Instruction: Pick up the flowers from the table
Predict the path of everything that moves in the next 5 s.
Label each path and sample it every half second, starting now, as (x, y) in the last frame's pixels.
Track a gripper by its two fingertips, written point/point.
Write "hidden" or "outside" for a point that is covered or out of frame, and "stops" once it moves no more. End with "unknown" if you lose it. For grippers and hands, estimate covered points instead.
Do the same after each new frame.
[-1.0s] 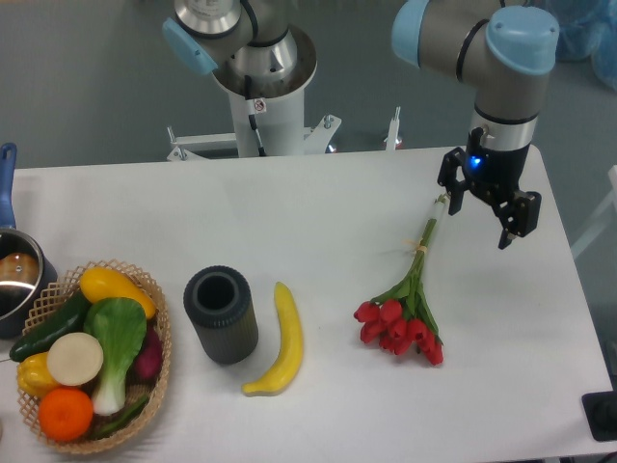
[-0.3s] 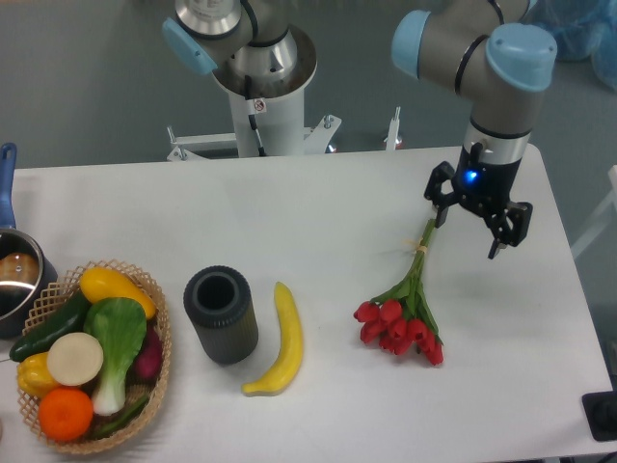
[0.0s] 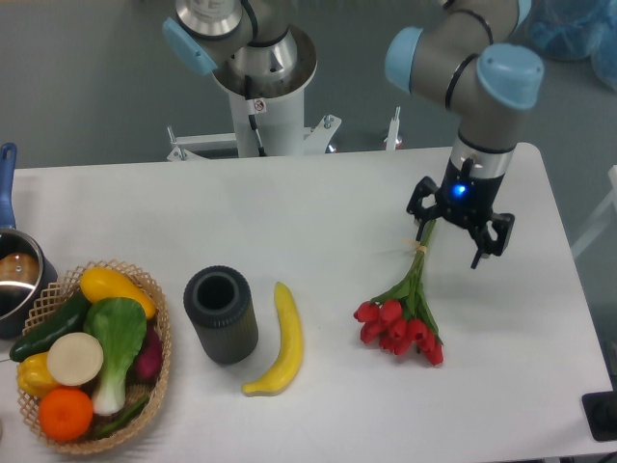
bouquet of red tulips: (406, 304) (406, 304) (406, 304) (406, 304) (406, 304) (406, 304) (403, 302) (402, 302) (402, 300) (401, 299) (397, 292)
gripper: (473, 262)/(423, 236) (468, 280)/(418, 257) (452, 282)/(407, 257) (440, 288)/(397, 263) (433, 296)/(391, 270) (425, 299)/(386, 273) (417, 297)/(391, 280) (412, 295)/(394, 284) (412, 293)/(397, 283) (419, 289)/(403, 279) (408, 291)/(388, 280)

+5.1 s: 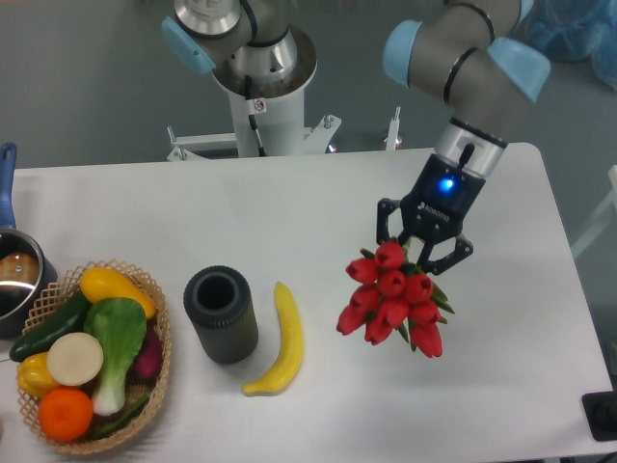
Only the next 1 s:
bouquet of red tulips: (396, 290) (378, 268) (362, 245)
gripper: (402, 290)/(381, 279) (379, 269)/(356, 255) (361, 266)/(339, 251)

